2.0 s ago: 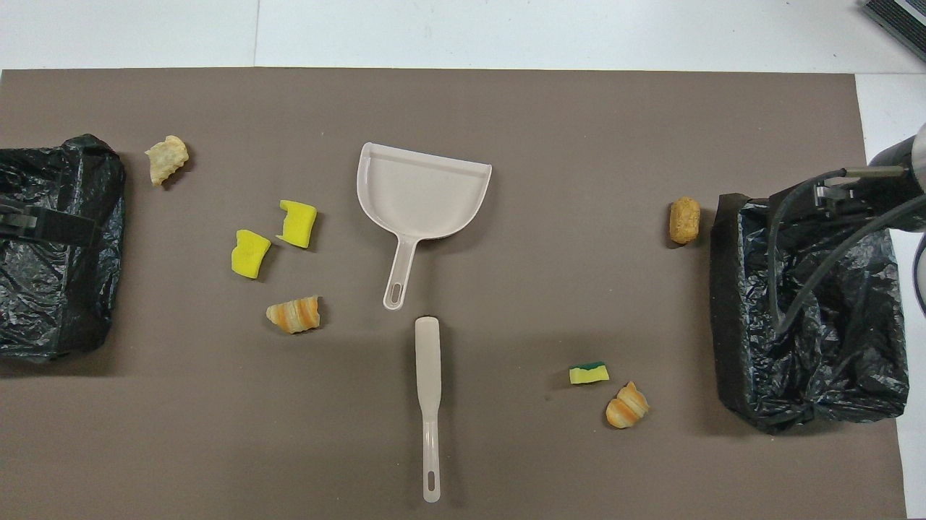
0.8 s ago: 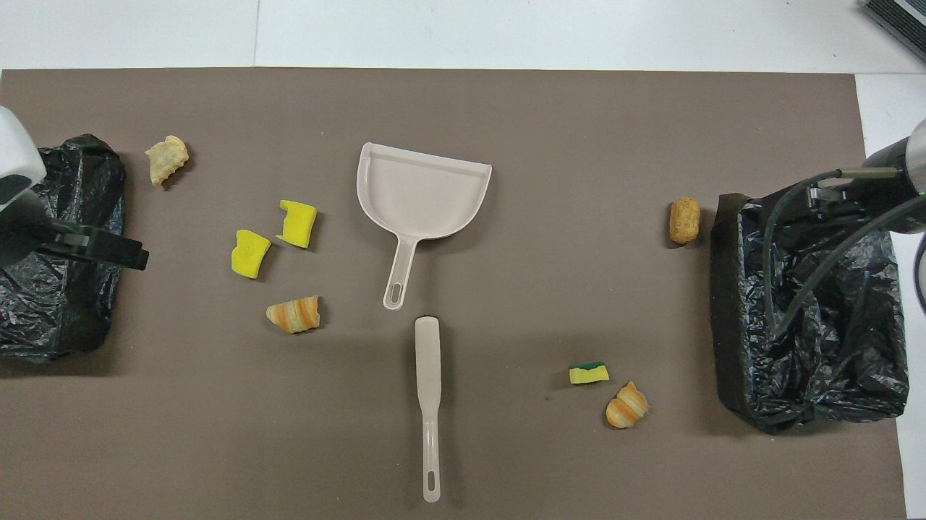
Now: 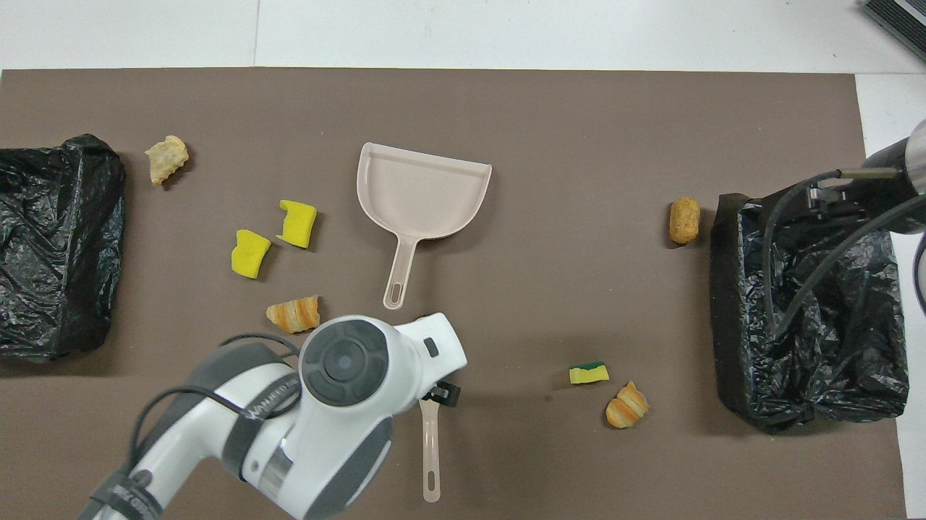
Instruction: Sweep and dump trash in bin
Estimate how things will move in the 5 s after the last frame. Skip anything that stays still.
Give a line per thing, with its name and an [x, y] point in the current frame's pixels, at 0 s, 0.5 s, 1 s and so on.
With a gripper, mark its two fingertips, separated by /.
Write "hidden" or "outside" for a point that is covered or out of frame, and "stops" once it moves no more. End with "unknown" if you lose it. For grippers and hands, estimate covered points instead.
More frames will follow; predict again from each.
beige dustpan: [421, 217] [421, 217] [421, 217] [421, 217] [421, 217] [421, 217] [421, 216] [421, 208] [434, 183] [472, 202] [491, 214]
beige hand brush: [428, 407] [428, 407] [428, 407] [428, 407] [428, 407] [425, 407] [368, 407] [304, 395] [217, 368] [134, 267] [122, 230]
robot's left gripper: [438, 388]/[383, 369] [462, 459]/[409, 441] [459, 462]/[409, 446] [456, 457]/[415, 444] [450, 453]/[419, 444] [417, 448]/[402, 444] [362, 458]/[345, 454] [288, 460]/[269, 458] [212, 416]/[192, 414] [112, 312]/[91, 308] [81, 227]/[61, 223]
robot's right gripper: [844, 230]/[764, 227] [825, 234]/[747, 233] [657, 237]/[586, 231] [555, 226]/[493, 222] [465, 219]/[410, 211] [425, 250]/[375, 241] [416, 267]/[374, 258] [407, 259]/[390, 254] [451, 233]/[432, 236] [524, 248]/[508, 259] [549, 241]/[537, 256]

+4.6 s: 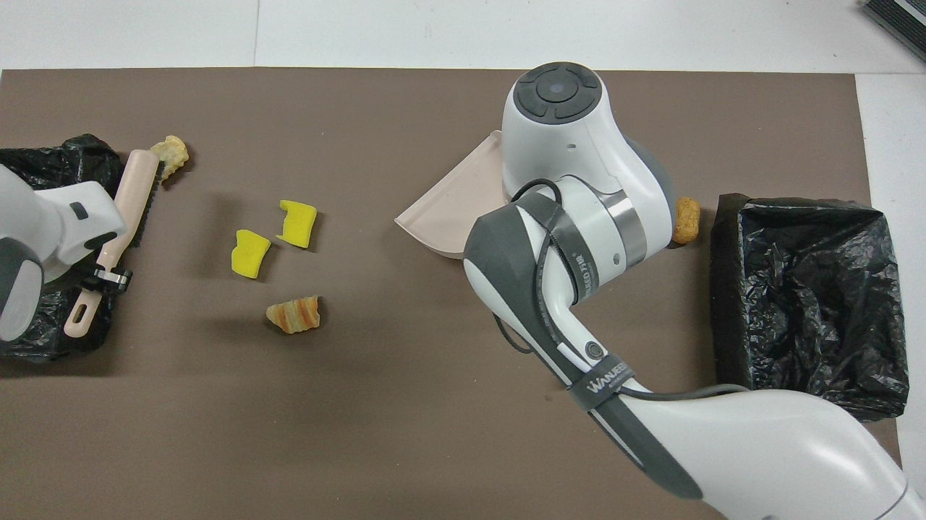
beige dustpan: [482, 207] [494, 216] [506, 226] [516, 233] [510, 249] [502, 267] [501, 271] [503, 272] [510, 270] [512, 270] [495, 285]
beige hand brush: [113, 241] [125, 226] [136, 210] [150, 209] [140, 202] [124, 188] [133, 178] [165, 190] [183, 211] [150, 198] [190, 234]
striped croissant piece: [166, 157] [169, 159] [171, 161] [171, 162] [170, 161] [168, 160] [169, 163] [184, 169] [207, 177] [207, 178] [247, 210]
robot's left gripper: [103, 284]/[83, 280] [88, 216]/[68, 212] [119, 225]/[102, 220] [169, 279]/[155, 273] [156, 291]/[140, 284] [101, 236]/[83, 230] [118, 202]/[102, 196] [152, 236]/[138, 229] [144, 251]/[129, 243] [119, 234]/[104, 227] [167, 277]/[155, 269]
robot's right gripper: [541, 243]/[526, 255] [551, 239]/[541, 255] [574, 215]/[573, 234] [573, 220]/[575, 237] [567, 229]/[570, 246] [562, 233]/[567, 250] [560, 240]/[564, 257] [564, 243]/[567, 260] [579, 242]/[582, 260] [563, 265]/[561, 283] [558, 276]/[557, 294]

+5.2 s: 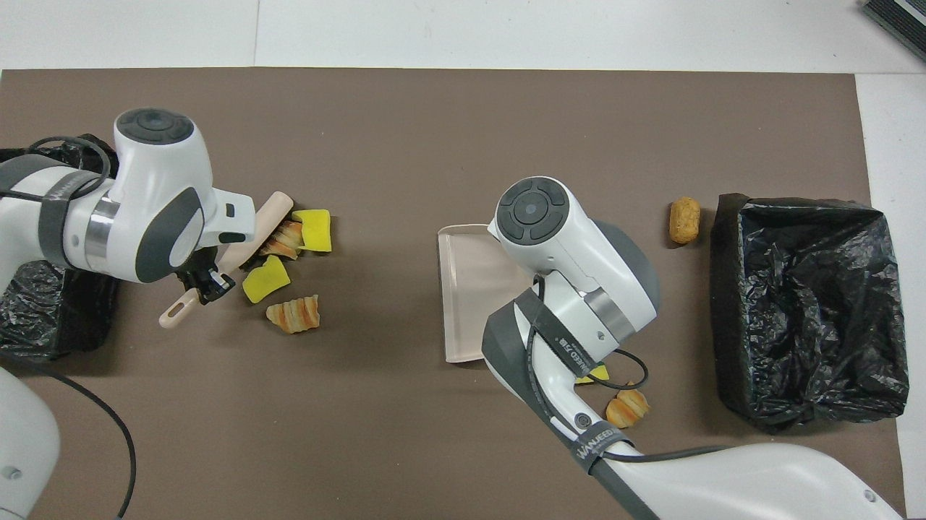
beige dustpan: [505, 290] [506, 292] [508, 296] [509, 298] [515, 298] [523, 307] [519, 309] [512, 303] [513, 303] [517, 300] [521, 298]
beige hand brush: [227, 259] [265, 276] [355, 326] [399, 344] [359, 354] [293, 392] [324, 404] [371, 390] [390, 383] [473, 339] [428, 338]
notched yellow sponge piece: [313, 230] [342, 234] [437, 266] [482, 281] [491, 282] [501, 292] [498, 294] [492, 286] [496, 285] [526, 273] [528, 273]
yellow sponge piece: [266, 279] [292, 291] hidden hidden hidden [344, 345] [361, 335] [398, 310] [412, 301] [488, 253] [488, 253]
striped croissant piece: [284, 240] [315, 251] [410, 298] [454, 319] [453, 322] [451, 333] [442, 339] [430, 328] [439, 324] [499, 295] [498, 299]
striped croissant piece: [294, 313] [301, 323] hidden hidden hidden [314, 361] [337, 355] [387, 336] [403, 328] [492, 282] [492, 284]
robot's left gripper: [202, 296]/[190, 287] [280, 334]/[267, 326] [351, 378]/[339, 369] [378, 378]/[364, 370] [299, 423]/[281, 423] [285, 462]/[267, 469] [356, 432]/[342, 440] [421, 417]/[407, 424] [478, 373]/[464, 378] [496, 381]/[481, 386] [439, 377]/[423, 382]
robot's right gripper: [568, 271]/[569, 288] [572, 270]/[574, 287] [576, 286]/[575, 303] [577, 289]/[576, 307] [593, 280]/[595, 298] [595, 274]/[602, 291] [587, 272]/[593, 289] stops

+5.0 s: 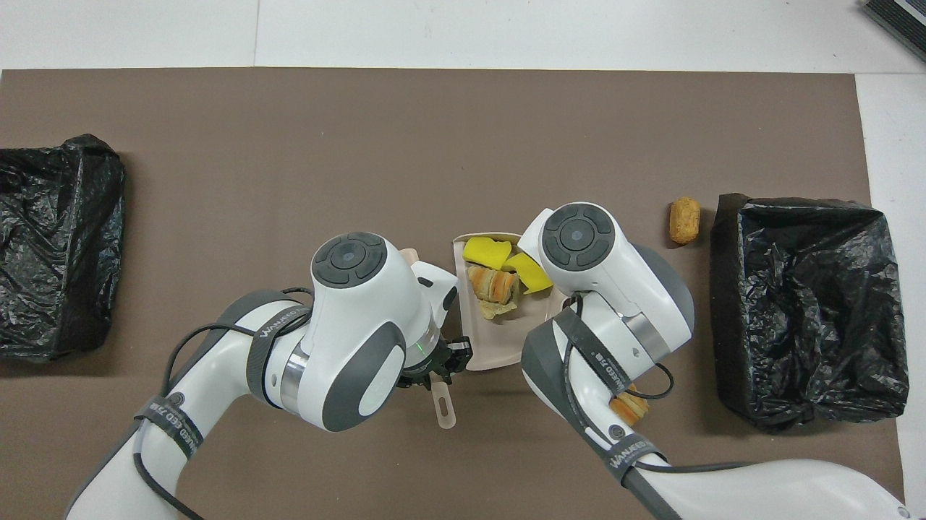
beige dustpan: [521, 298] [524, 296] [560, 277] [678, 266] [821, 280] [886, 298] [880, 314] [888, 315] [895, 299] [893, 265] [824, 233]
beige hand brush: [427, 338] [423, 340] [414, 360] [426, 411] [406, 416] stops
notched yellow sponge piece: [528, 273] [531, 271] [567, 251] [688, 239] [834, 255] [906, 272] [895, 291] [874, 296] [835, 304] [822, 306] hidden
yellow sponge piece: [488, 253] [491, 251] [527, 228] [641, 209] [786, 219] [854, 237] [842, 259] [810, 265] [797, 260] [795, 251] hidden
striped croissant piece: [498, 299] [500, 297] [534, 277] [650, 269] [793, 285] [859, 301] [844, 315] [809, 317] [782, 309] [774, 305] hidden
striped croissant piece: [492, 285] [495, 283] [531, 261] [648, 250] [797, 264] [864, 280] [842, 298] [780, 328] [758, 336] stops
robot's left gripper: [438, 377]/[422, 382] [424, 384]/[408, 388] [437, 421]/[420, 424] [440, 452]/[423, 454] [417, 456]/[401, 458] [407, 422]/[364, 428] [347, 344]/[288, 360] [212, 299]/[144, 308] [142, 241]/[64, 249] [106, 255]/[24, 260] [95, 261]/[15, 262]
robot's right gripper: [588, 277]/[590, 294] [599, 272]/[601, 290] [661, 255]/[663, 274] [766, 254]/[767, 275] [922, 281]/[923, 304] outside outside outside outside outside outside

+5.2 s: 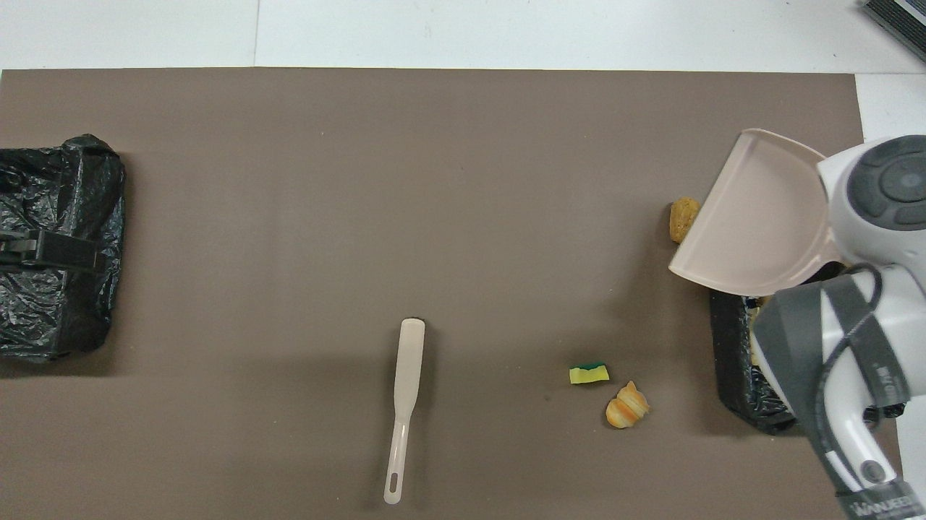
beige dustpan: [770, 220] [595, 171] [535, 150] [428, 214] [411, 242] [407, 250] stops
robot's left gripper: [95, 262]/[15, 262] [86, 267]/[2, 264] [90, 268]/[6, 265] [103, 271]/[22, 267] [135, 263]/[57, 256] [178, 254]/[107, 246] [259, 232]/[199, 221] [368, 236]/[313, 226] [436, 295]/[382, 288] [432, 303]/[385, 299] [419, 305]/[401, 304]
robot's right gripper: [862, 256]/[848, 276] [643, 239]/[624, 249] [487, 235]/[469, 237] [426, 272]/[408, 271] [422, 294]/[404, 296] [429, 288]/[399, 290] [472, 251]/[416, 249] [575, 217]/[513, 205] [521, 301]/[459, 298] [493, 377]/[431, 374] [452, 430]/[390, 424]

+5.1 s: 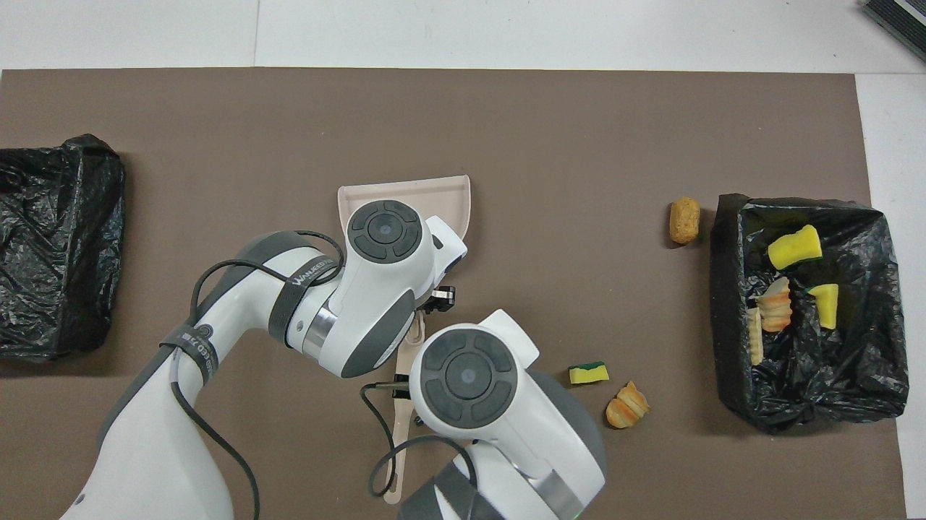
beige dustpan: [407, 250] [368, 218] [319, 194] [288, 179] [281, 184] [287, 206] [316, 250] [344, 274] [406, 324] [412, 319] [412, 316]
beige hand brush: [404, 409] [403, 409] [403, 409] [407, 404] [473, 395] [581, 402] [646, 434] [655, 440] [639, 448] [595, 405] [580, 387]
green and yellow sponge piece: [589, 374] [589, 374] [589, 374] [589, 374] [589, 374] [589, 374] [589, 374] [589, 374] [588, 373] [576, 362] [560, 351]
striped croissant piece: [627, 406] [627, 406] [627, 406] [627, 406] hidden hidden [627, 406] [627, 406] [623, 403] [596, 372] [582, 355]
robot's left gripper: [417, 303]/[399, 302] [373, 265]/[353, 265] [294, 248]/[273, 246] [241, 243]/[222, 236] [224, 244]/[209, 232] [204, 255]/[196, 238] [249, 294]/[244, 276] [305, 336]/[303, 316] [332, 341]/[330, 322] [338, 336]/[335, 317] [347, 332]/[344, 314]
robot's right gripper: [444, 437]/[383, 432] [417, 442]/[360, 437] [417, 444]/[369, 440] [402, 440]/[386, 439] [458, 408]/[442, 404] [578, 449]/[561, 441] [636, 474]/[621, 464] [635, 485]/[620, 475] [609, 471]/[595, 460] [540, 399]/[527, 389] [469, 398]/[455, 389]

